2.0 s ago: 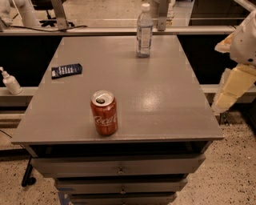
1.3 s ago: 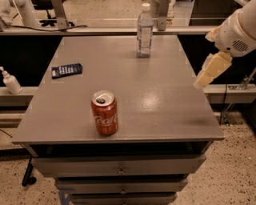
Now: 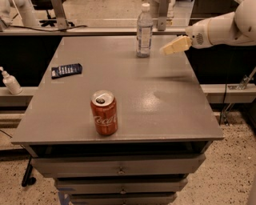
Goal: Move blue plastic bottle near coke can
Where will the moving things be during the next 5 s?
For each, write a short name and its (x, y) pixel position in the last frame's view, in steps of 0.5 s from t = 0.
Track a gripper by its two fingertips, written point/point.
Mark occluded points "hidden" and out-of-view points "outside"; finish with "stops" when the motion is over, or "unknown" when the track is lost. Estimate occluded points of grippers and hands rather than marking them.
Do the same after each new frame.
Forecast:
robot gripper: (161, 52)/(178, 32) (154, 48)/(169, 31) (150, 48)/(162, 32) (144, 47)/(154, 31) (139, 45)/(147, 32) (137, 41)/(142, 32) (140, 38)/(142, 33) (139, 39)/(142, 33) (135, 40)/(138, 35) (135, 40)/(138, 35) (133, 44)/(136, 37)

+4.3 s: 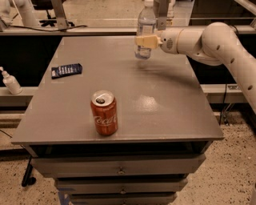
clear plastic water bottle: (146, 31) (144, 32) (140, 35) (141, 46) (142, 62) (139, 76) (137, 88) (137, 94) (136, 97) (136, 95) (136, 93)
robot gripper: (136, 40)/(139, 35) (134, 42)/(137, 36) (130, 48)/(134, 40) (130, 60)/(134, 51) (130, 78)/(134, 66) (127, 93)/(131, 81) (126, 106)/(130, 92) (127, 112)/(131, 97) (128, 114)/(130, 99) (128, 112)/(130, 96) (127, 111)/(129, 95)

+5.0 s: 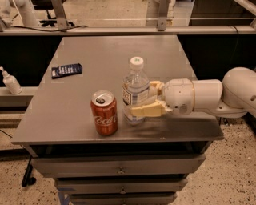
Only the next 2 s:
robot gripper: (127, 111)/(129, 95) (130, 114)/(133, 89) (137, 127)/(141, 74) (159, 111)/(167, 62) (189, 88)/(201, 38)

